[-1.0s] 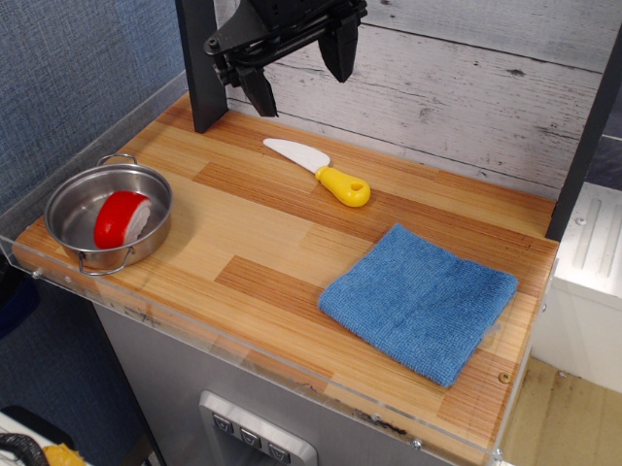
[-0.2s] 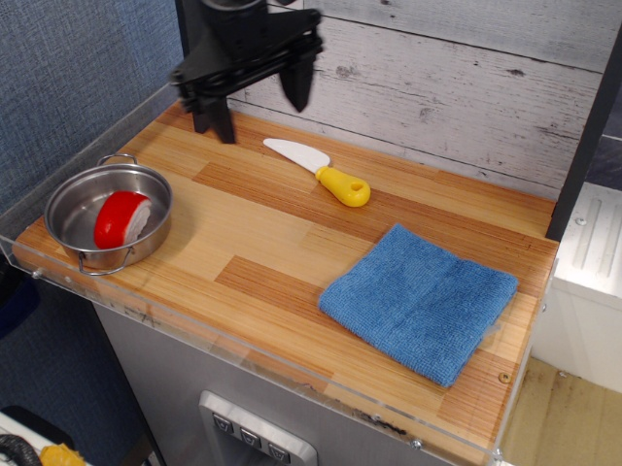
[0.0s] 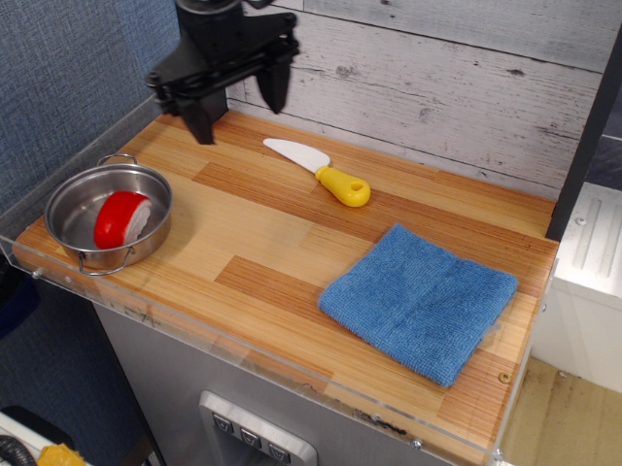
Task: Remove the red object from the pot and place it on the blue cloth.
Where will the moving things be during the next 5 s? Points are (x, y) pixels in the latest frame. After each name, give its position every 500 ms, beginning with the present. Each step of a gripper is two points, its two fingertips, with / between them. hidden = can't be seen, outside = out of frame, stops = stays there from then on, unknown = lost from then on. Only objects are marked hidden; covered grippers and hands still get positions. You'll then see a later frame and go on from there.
red and white toy sushi: (122, 220) (122, 220) (122, 220) (122, 220) (108, 221) (109, 222) (110, 223) (115, 195) (150, 129) (266, 106) (350, 168)
black robot gripper: (207, 145)/(277, 114) (126, 151)/(195, 124) (60, 178)/(137, 157) (51, 213)/(127, 197) (68, 247)/(142, 229) (77, 246)/(140, 233) (86, 246)/(139, 236) (91, 215)/(143, 202) (127, 153)/(180, 137) (242, 130)/(296, 112) (320, 190)/(383, 176)

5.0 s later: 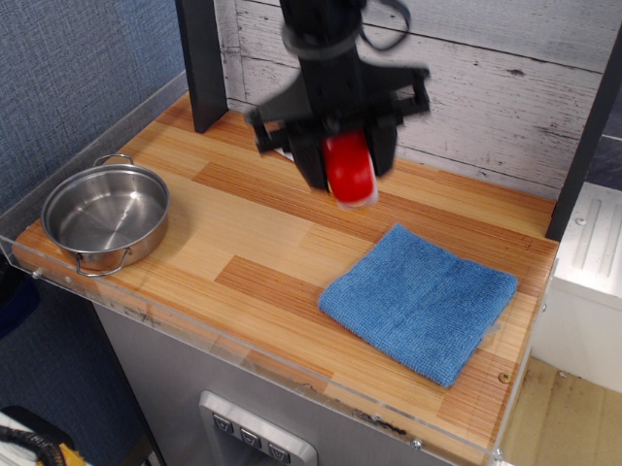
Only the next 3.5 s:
red and white toy sushi: (350, 168) (388, 237) (411, 282) (415, 287) stops
black robot gripper: (320, 190)/(383, 176) (356, 253)/(423, 246) (379, 294)/(442, 292) (374, 299)/(446, 296) (368, 305)/(450, 299) (350, 261)/(431, 244) (326, 211)/(406, 180) (305, 182)/(385, 145)

